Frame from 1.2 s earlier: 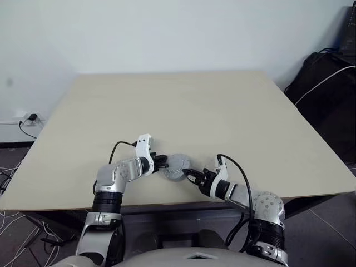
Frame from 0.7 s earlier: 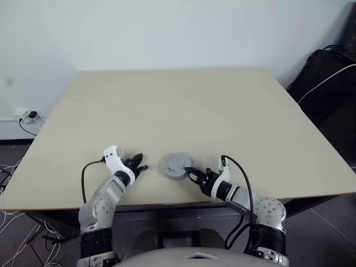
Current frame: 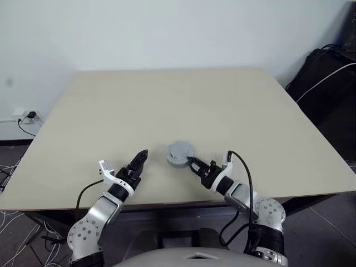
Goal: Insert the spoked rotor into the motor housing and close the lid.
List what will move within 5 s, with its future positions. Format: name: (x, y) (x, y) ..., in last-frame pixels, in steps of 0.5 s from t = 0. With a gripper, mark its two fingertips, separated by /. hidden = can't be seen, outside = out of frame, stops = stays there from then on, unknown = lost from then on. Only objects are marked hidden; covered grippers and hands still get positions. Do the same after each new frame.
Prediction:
grey round motor housing with lid: (180, 155) (169, 146) (162, 153) (157, 153) (149, 147) (144, 139) (147, 139) (143, 142) stops
left gripper: (147, 150)/(146, 154) (161, 151)/(160, 158) (164, 151)/(162, 160) (161, 148)/(159, 158) (154, 142)/(152, 150) (148, 134)/(147, 141) (152, 133)/(151, 140) (147, 139)/(149, 146) (123, 159)/(146, 161) (114, 161)/(136, 160) (112, 161)/(134, 159)
right gripper: (187, 157)/(190, 164) (176, 149)/(179, 156) (170, 156)/(173, 163) (174, 161)/(181, 164) (187, 166)/(202, 160) (194, 170)/(213, 160) (194, 170)/(215, 162) (197, 171)/(218, 164) (203, 166)/(225, 163) (209, 162)/(231, 161) (208, 164)/(230, 163)

